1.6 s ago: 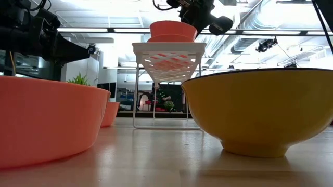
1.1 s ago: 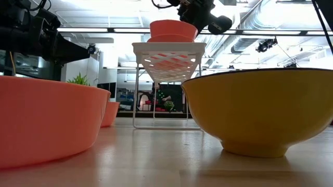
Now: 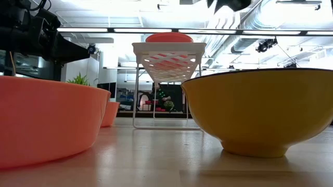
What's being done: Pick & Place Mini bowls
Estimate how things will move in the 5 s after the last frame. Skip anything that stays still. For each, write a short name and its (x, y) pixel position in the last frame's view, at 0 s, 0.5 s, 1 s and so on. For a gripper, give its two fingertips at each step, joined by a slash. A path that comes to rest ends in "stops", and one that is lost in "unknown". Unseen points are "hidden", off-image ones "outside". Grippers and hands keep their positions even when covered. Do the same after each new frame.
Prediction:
robot's right gripper: (207, 10)/(212, 15) outside outside outside outside outside outside outside outside outside (262, 28)/(263, 28)

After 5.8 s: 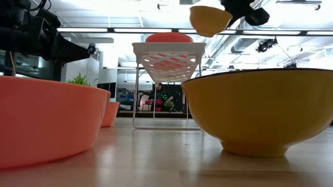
yellow bowl with dark rim: (210, 20) (186, 18) (171, 36) hidden hidden hidden hidden hidden hidden hidden hidden
robot's right gripper: (221, 29)/(221, 29) (197, 27)/(197, 27) (181, 41)/(181, 41) (183, 51)/(183, 51) (189, 53)/(189, 54) (184, 58)/(186, 58) (180, 55)/(186, 57) (178, 47)/(185, 51) (187, 33)/(192, 36) (196, 20)/(196, 20) (196, 34)/(196, 34)

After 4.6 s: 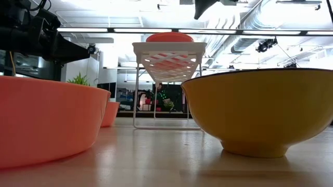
robot's right gripper: (196, 20)/(196, 20) (194, 36)/(194, 36) (187, 42)/(187, 42) (186, 48)/(186, 49) (188, 40)/(188, 40) (233, 42)/(233, 42) (290, 47)/(290, 47) (274, 64)/(284, 70) (289, 79)/(301, 88) (294, 95)/(304, 103) (297, 111)/(309, 118)

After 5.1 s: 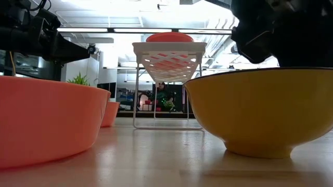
yellow bowl with dark rim: (266, 109) (270, 109) (276, 89) (274, 54) (275, 16) hidden hidden (185, 1) (169, 6) (170, 17) (170, 28)
robot's right gripper: (298, 118)/(310, 125) (295, 121)/(300, 124) (297, 121)/(298, 121) (291, 100)/(291, 100) (298, 48)/(298, 48) outside outside (196, 3)/(196, 3) (178, 18)/(178, 18) (177, 21)/(177, 21) (178, 37)/(178, 37)

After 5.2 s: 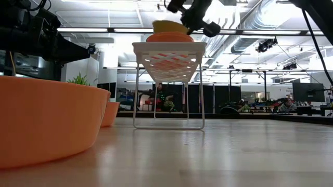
robot's right gripper: (181, 39)/(181, 39) (183, 47)/(183, 47) (184, 53)/(184, 53) (184, 53)/(186, 54) (180, 51)/(186, 54) (180, 46)/(186, 50) (199, 43)/(206, 45) (199, 41)/(205, 44) (215, 18)/(219, 23) (249, 18)/(250, 27) (215, 37)/(216, 45)

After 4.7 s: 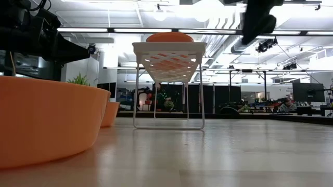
coral plastic bowl: (29, 121) (29, 121) (29, 121) (29, 121) (29, 121) (29, 121) (35, 101) (75, 17) hidden hidden (173, 15)
robot's right gripper: (245, 34)/(245, 43) (217, 36)/(219, 46) (218, 24)/(229, 45) (163, 37)/(182, 57) (100, 75)/(125, 95) (94, 100)/(117, 115) (107, 109)/(108, 110) (117, 23)/(117, 23) outside outside (192, 16)/(192, 16)

